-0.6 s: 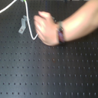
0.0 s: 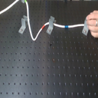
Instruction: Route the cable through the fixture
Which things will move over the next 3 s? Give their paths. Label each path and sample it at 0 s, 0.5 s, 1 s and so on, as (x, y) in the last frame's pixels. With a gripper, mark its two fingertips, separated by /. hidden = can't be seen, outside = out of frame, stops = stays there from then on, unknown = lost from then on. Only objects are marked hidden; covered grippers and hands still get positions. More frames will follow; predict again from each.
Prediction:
white cable with colored bands: (42, 29) (42, 28) (43, 27) (43, 27) (43, 27) (44, 25) (44, 24)
metal robot gripper: (23, 3)/(23, 1) (24, 5)/(23, 3) (24, 8)/(24, 6) (24, 11)/(23, 9) (22, 16)/(22, 14) (18, 17)/(19, 15) (17, 19)/(18, 17)

